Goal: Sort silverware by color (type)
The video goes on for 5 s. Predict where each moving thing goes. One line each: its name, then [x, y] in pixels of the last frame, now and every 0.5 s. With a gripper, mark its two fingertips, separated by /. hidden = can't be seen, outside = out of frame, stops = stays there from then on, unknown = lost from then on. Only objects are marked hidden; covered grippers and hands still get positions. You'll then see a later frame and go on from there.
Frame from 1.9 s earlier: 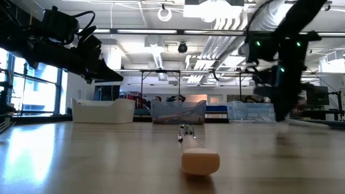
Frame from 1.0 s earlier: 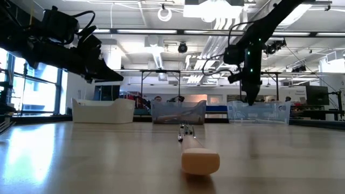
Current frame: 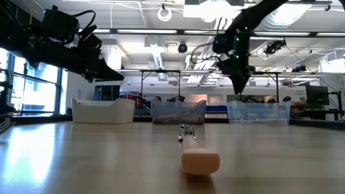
silver metal fork: [185, 130] [185, 130] [185, 130] [185, 130] [185, 130] [185, 130] [185, 130] [185, 130] [185, 130] [185, 130] [178, 129]
robot's left gripper: [124, 79]/[124, 79] [127, 82]/[127, 82] [129, 90]/[129, 90] [134, 90]/[134, 90] [149, 97]/[149, 97] [151, 103]/[151, 103] [155, 95]/[155, 95] [163, 87]/[163, 87] [168, 93]/[173, 91] [176, 110]/[185, 109] [182, 122]/[191, 121]
robot's right gripper: [236, 94]/[239, 93] [203, 85]/[203, 85] [206, 85]/[206, 85] [206, 83]/[206, 83] [208, 87]/[208, 87] [208, 88]/[208, 88] [208, 89]/[209, 89] [209, 89]/[209, 89] [209, 89]/[209, 89] [210, 91]/[210, 91] [210, 93]/[211, 93]

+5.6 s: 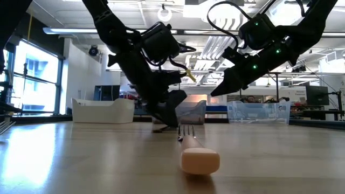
silver metal fork: [169, 128] [148, 126] [122, 109] [112, 98] [102, 87] [102, 93] [107, 105] hidden hidden hidden hidden
robot's left gripper: [170, 126]/[175, 128] [160, 129]/[160, 130] [141, 112]/[141, 112] [117, 85]/[117, 85] [106, 87]/[106, 87] [118, 93]/[118, 93] [115, 108]/[115, 108] [117, 110]/[117, 110] [116, 110]/[116, 111] [115, 100]/[116, 103] [112, 104]/[112, 104]

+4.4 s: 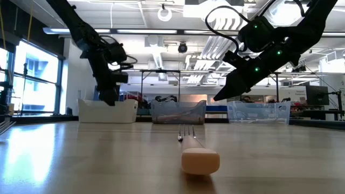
white plastic bin: [108, 112] [108, 112] [108, 112] [108, 112] [108, 112] [109, 107] [107, 104] [106, 104] [106, 104] [111, 106] [113, 108]
robot's left gripper: [114, 105]/[115, 108] [112, 102]/[112, 102] [109, 111]/[109, 111] [112, 103]/[114, 104] [109, 111]/[110, 112] [110, 108]/[110, 108] [110, 102]/[111, 102] [108, 104]/[108, 104] [107, 105]/[107, 105] [113, 104]/[113, 104] [111, 111]/[111, 111]
robot's right gripper: [215, 100]/[215, 100] [215, 100]/[215, 100] [215, 100]/[215, 100] [215, 100]/[215, 100] [215, 100]/[215, 100] [215, 100]/[215, 100] [215, 100]/[215, 100] [215, 100]/[215, 100] [215, 100]/[215, 100] [214, 98]/[214, 98] [193, 67]/[193, 67]

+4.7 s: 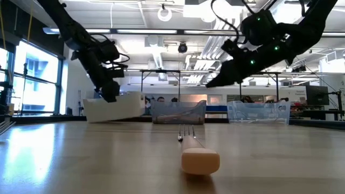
silver metal fork: hidden hidden hidden hidden [113, 98] [116, 96] [116, 96] [118, 99] [109, 105] hidden hidden
white plastic bin: [114, 107] [113, 109] [111, 111] [112, 110] [115, 108] [114, 111] [113, 111] [112, 111] [106, 111] stops
robot's left gripper: [117, 107]/[117, 107] [111, 111]/[111, 111] [113, 111]/[113, 111] [114, 108]/[114, 108] [117, 99]/[117, 99] [122, 94]/[122, 94] [118, 99]/[118, 99] [116, 104]/[116, 104] [109, 109]/[109, 109] [109, 106]/[111, 107] [118, 100]/[118, 100]
robot's right gripper: [206, 86]/[207, 86] [172, 53]/[172, 53] [136, 87]/[136, 87] [129, 100]/[129, 100] [130, 102]/[130, 102] [127, 95]/[127, 95] [159, 69]/[159, 69] [179, 63]/[179, 63] [179, 63]/[179, 63] stops

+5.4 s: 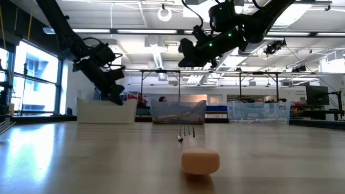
fork with orange handle: [197, 153] [197, 153] [197, 153] [197, 153] [197, 153] [197, 153] [197, 153] [197, 153] [197, 153] [197, 146] [201, 105]
robot's left gripper: [122, 105]/[122, 105] [120, 96]/[120, 96] [95, 103]/[95, 103] [87, 110]/[87, 110] [89, 108]/[89, 108] [94, 95]/[94, 95] [115, 74]/[115, 74] [126, 61]/[126, 61] stops
robot's right gripper: [179, 66]/[179, 66] [179, 67]/[179, 67] [180, 69]/[180, 69] [181, 70]/[181, 70] [180, 69]/[180, 69] [182, 65]/[182, 65] [184, 69]/[184, 69] [198, 88]/[198, 88] [203, 83]/[205, 89] [188, 101]/[188, 102] [188, 132]/[188, 132]

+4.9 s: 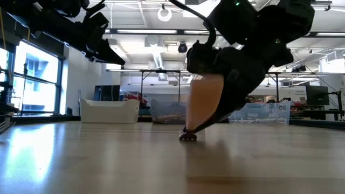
fork with orange handle: [201, 106] [200, 100] [176, 131] [176, 131] [176, 131] [176, 131] [161, 115] [164, 95] [177, 86] [181, 93] [181, 97]
robot's right gripper: [189, 133]/[189, 133] [187, 131]/[187, 131] [192, 109]/[192, 109] [188, 106]/[183, 105] [191, 127]/[182, 124] [190, 135]/[184, 132] [184, 129]/[183, 128] [177, 92]/[176, 92] [186, 89]/[187, 89] [183, 98]/[183, 98] [183, 102]/[184, 102]

